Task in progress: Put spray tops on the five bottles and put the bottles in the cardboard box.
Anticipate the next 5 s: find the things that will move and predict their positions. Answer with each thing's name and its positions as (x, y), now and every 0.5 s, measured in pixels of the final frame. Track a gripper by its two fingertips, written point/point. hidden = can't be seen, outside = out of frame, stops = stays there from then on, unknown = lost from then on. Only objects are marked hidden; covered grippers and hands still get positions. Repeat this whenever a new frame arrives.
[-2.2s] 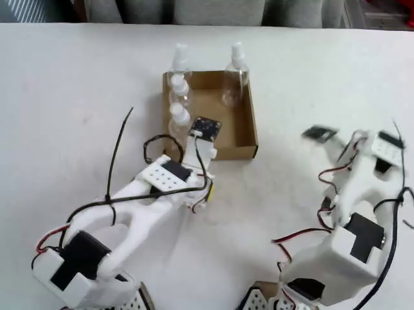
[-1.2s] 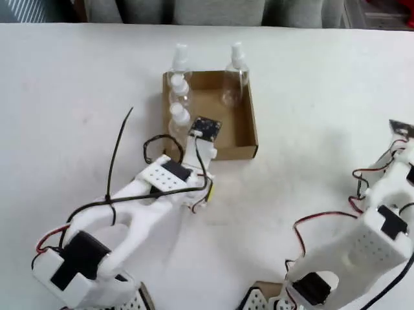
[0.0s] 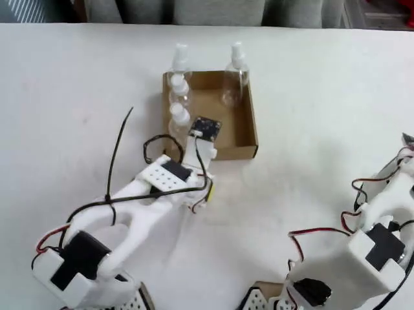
right gripper: (358, 198)/(374, 214) (347, 195)/(365, 209) (340, 194)/(360, 207) (337, 197)/(359, 209) (341, 204)/(364, 213) (343, 210)/(367, 216) (340, 211)/(365, 216) (344, 210)/(369, 215) (345, 210)/(370, 216) (348, 188)/(375, 192) (364, 122)/(389, 129)

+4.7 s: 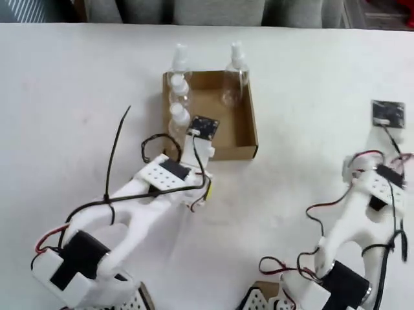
clear plastic bottle: hidden (375, 111) (348, 132) (286, 150) (270, 156) (254, 163) (236, 169) (231, 171) stops
white spray top: hidden hidden hidden hidden hidden (175, 112) (203, 74) (230, 63) (232, 76) (227, 98) (228, 116)
left gripper: (189, 198)/(199, 202) (189, 198)/(199, 202) (189, 198)/(199, 202) (189, 198)/(199, 202) (178, 152)/(195, 156) (166, 107)/(191, 109) (194, 63)/(221, 67) (220, 51)/(247, 55) (223, 66)/(249, 69) (219, 90)/(243, 94) (221, 109)/(244, 113)
right gripper: (353, 170)/(380, 173) (372, 90)/(396, 99) (339, 107)/(368, 118) (268, 129)/(301, 130) (252, 138)/(284, 137) (236, 147)/(266, 144) (216, 157)/(245, 150) (211, 161)/(240, 153) stops

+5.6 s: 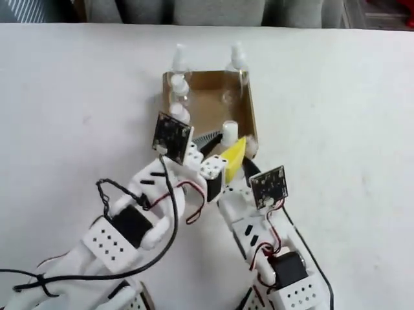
clear plastic bottle: (230, 172) (230, 172) (233, 173) (234, 174) (234, 174) (234, 174) (234, 174) (235, 175) (240, 169) (245, 157) (248, 144)
white spray top: (230, 138) (231, 138) (235, 144) (238, 145) (241, 144) (243, 144) (243, 144) (238, 144) (236, 140) (241, 130) (247, 117)
left gripper: (223, 132)/(246, 137) (224, 132)/(247, 136) (227, 137)/(250, 143) (231, 140)/(257, 151) (234, 141)/(266, 158) (235, 141)/(270, 163) (229, 142)/(268, 167) (197, 146)/(237, 168) (166, 158)/(202, 172) (151, 167)/(178, 176) (141, 169)/(161, 174)
right gripper: (211, 163)/(239, 154) (211, 163)/(239, 154) (215, 162)/(244, 155) (216, 161)/(246, 156) (216, 161)/(246, 156) (217, 161)/(247, 156) (217, 161)/(247, 156) (216, 163)/(245, 154) (221, 155)/(249, 144) (227, 140)/(255, 131) (230, 127)/(260, 118)

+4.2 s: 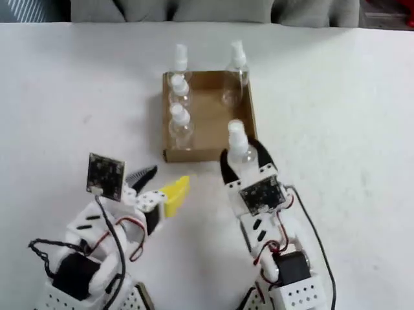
clear plastic bottle: (243, 165) (246, 152) (249, 139) (252, 125) (243, 118) (233, 110) (232, 108) (235, 107) (236, 108) (237, 109) (238, 111)
white spray top: (237, 138) (244, 124) (250, 111) (256, 98) (247, 89) (238, 80) (236, 78) (238, 77) (239, 79) (241, 80) (243, 81)
left gripper: (157, 166)/(189, 176) (147, 168)/(171, 175) (137, 170)/(154, 174) (127, 172)/(136, 172) stops
right gripper: (225, 149)/(252, 138) (228, 135)/(257, 126) (231, 121)/(262, 113) (234, 108)/(267, 101) (226, 98)/(257, 93) (218, 89)/(246, 85) (218, 87)/(245, 83) (221, 86)/(247, 82) (221, 88)/(250, 84) (222, 91)/(257, 86) (222, 94)/(265, 88)

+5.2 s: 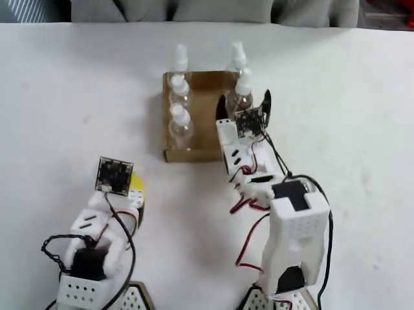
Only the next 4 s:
left gripper: (126, 171)/(136, 172) (126, 171)/(136, 172) (126, 171)/(136, 172) (127, 172)/(136, 172) (127, 173)/(137, 174) (128, 174)/(137, 175) (128, 180)/(137, 181) (127, 194)/(135, 195) (126, 207)/(134, 210)
right gripper: (223, 95)/(268, 89) (224, 91)/(270, 87) (227, 85)/(276, 81) (232, 79)/(284, 75) (245, 109)/(279, 106) (257, 138)/(274, 138) (264, 165)/(271, 165) (262, 188)/(269, 188) (260, 211)/(268, 210)

